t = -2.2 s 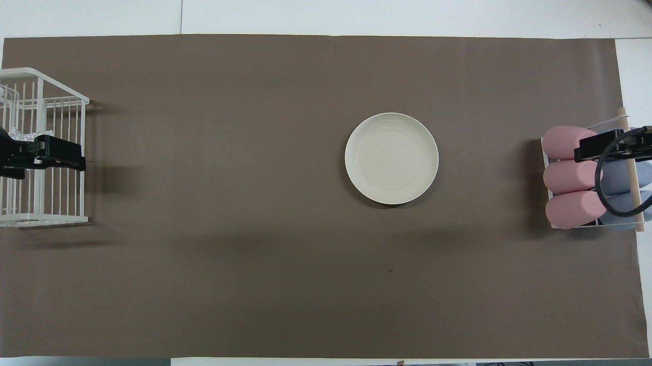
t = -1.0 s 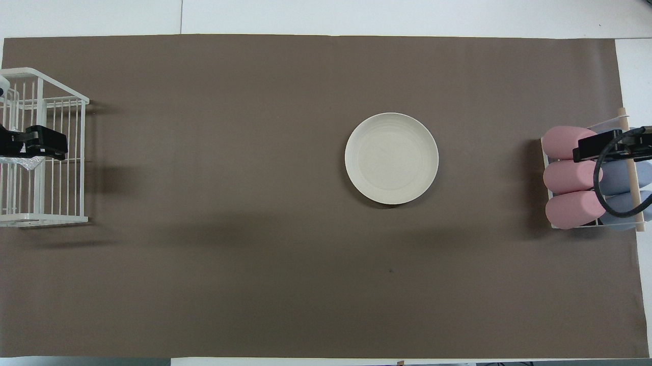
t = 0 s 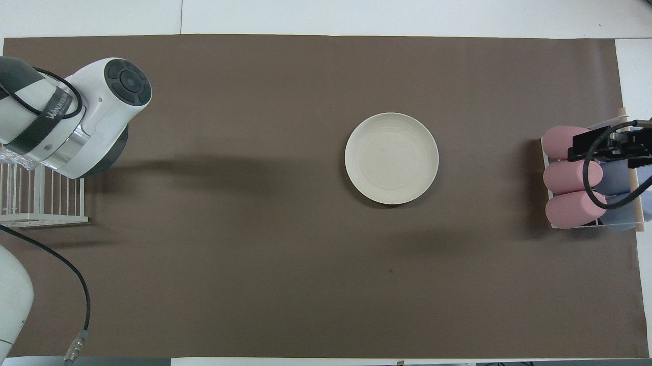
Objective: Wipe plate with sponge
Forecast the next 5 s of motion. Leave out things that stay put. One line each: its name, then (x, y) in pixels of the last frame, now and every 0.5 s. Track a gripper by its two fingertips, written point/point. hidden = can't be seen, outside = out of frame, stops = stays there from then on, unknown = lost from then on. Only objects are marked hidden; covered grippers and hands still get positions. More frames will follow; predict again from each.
silver sponge: (28, 148) (22, 149) (18, 150) (21, 152) (38, 154) (85, 162) (181, 174) (237, 201) (270, 219) (274, 226) (276, 230)
robot's left gripper: (62, 136)/(10, 119) (52, 143)/(1, 132) (35, 144)/(18, 140) (31, 142)/(28, 142) (41, 138)/(37, 139) (97, 146)/(94, 147) (174, 153)/(173, 155) (241, 195)/(240, 197) (256, 207)/(256, 208) (261, 212)/(261, 213) (268, 219)/(268, 220)
robot's right gripper: (624, 163)/(567, 155) (614, 169)/(557, 153) (597, 181)/(546, 152) (563, 191)/(519, 150) (520, 204)/(487, 153) (464, 213)/(449, 155) (383, 223)/(381, 164) (354, 235)/(347, 179) (328, 256)/(317, 204) (301, 247)/(290, 198) (293, 243)/(283, 198)

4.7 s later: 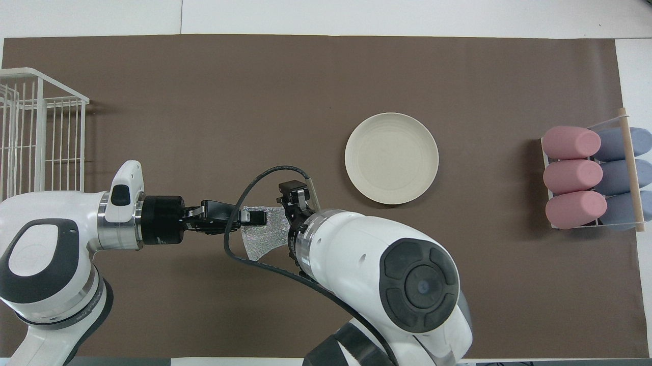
silver sponge: (275, 230) (277, 231) (275, 231) (281, 228) (316, 208) (351, 189) (367, 177) (384, 170) (385, 170) (373, 171) (401, 160)
robot's left gripper: (264, 216)/(264, 217) (268, 219)/(268, 220) (268, 220)/(268, 221) (267, 223)/(265, 228) (259, 220)/(255, 231) (245, 221)/(236, 230) (210, 229)/(186, 235) (168, 226)/(133, 229) (149, 215)/(113, 220) (146, 211)/(109, 216) (142, 210)/(106, 216)
robot's right gripper: (296, 249)/(284, 200) (291, 234)/(285, 208) (287, 225)/(286, 218) (296, 215)/(295, 210) (356, 174)/(355, 170) (369, 174)/(368, 170) (374, 172)/(372, 169) (400, 160)/(398, 157) (377, 165)/(375, 162) (393, 156)/(391, 153) (407, 151)/(406, 148)

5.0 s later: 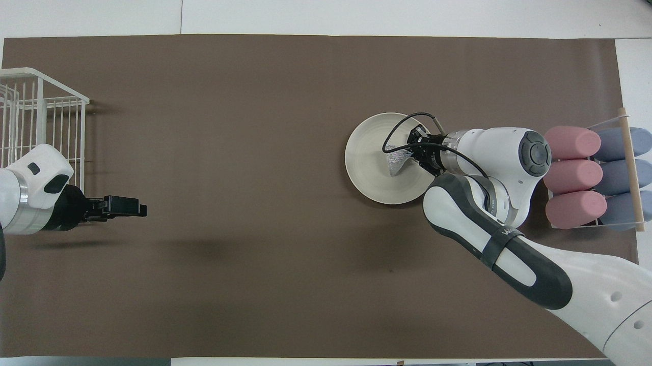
silver sponge: (401, 160) (367, 172) (380, 166) (387, 177) (400, 224) (381, 231) (379, 231) (379, 230) stops
robot's left gripper: (143, 210)/(106, 216) (144, 209)/(107, 215) (143, 207)/(106, 214) (144, 202)/(107, 210) (171, 194)/(137, 206) (226, 175)/(209, 201) (291, 200)/(278, 222) (339, 240)/(326, 250) (368, 247)/(352, 256) (383, 242)/(366, 251) (379, 228)/(377, 229)
robot's right gripper: (407, 151)/(405, 148) (374, 164)/(372, 161) (387, 158)/(385, 154) (399, 174)/(397, 169) (413, 216)/(411, 210) (397, 225)/(395, 219) stops

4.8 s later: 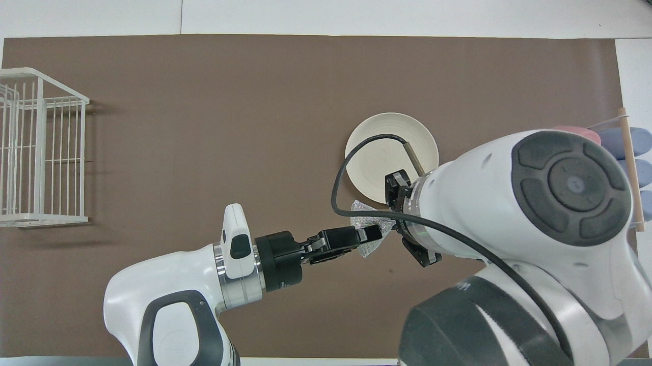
silver sponge: (379, 226) (379, 225) (376, 221) (372, 217) (346, 205) (315, 205) (265, 202) (214, 198) (164, 194) (119, 182) hidden
robot's left gripper: (381, 227)/(374, 233) (380, 229)/(378, 230) (377, 229)/(376, 230) (350, 216)/(349, 217) (335, 210)/(335, 211) (293, 212)/(292, 213) (257, 217)/(256, 218) (207, 214)/(205, 214) (141, 194)/(138, 193) (56, 166)/(52, 165) outside
robot's right gripper: (395, 223)/(393, 217) (396, 223)/(393, 216) (424, 229)/(402, 194) (518, 210)/(473, 175) (574, 196)/(522, 174) (629, 175)/(572, 168) (651, 163)/(594, 163) stops

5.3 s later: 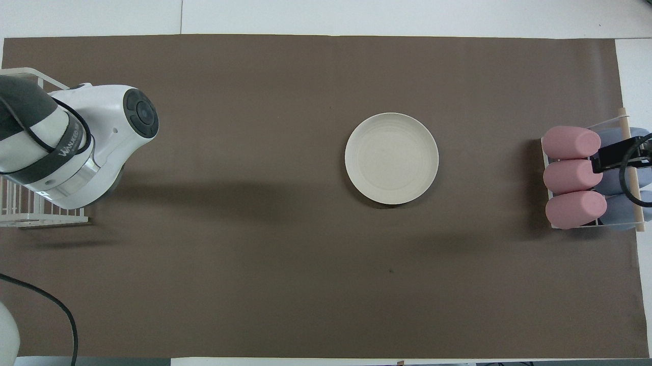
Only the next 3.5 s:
robot's left gripper: outside (21, 155)/(18, 155) (35, 155)/(28, 155) (58, 154)/(11, 153) (53, 145)/(1, 141) (18, 132)/outside (68, 167)/(9, 179) (104, 168)/(50, 177)

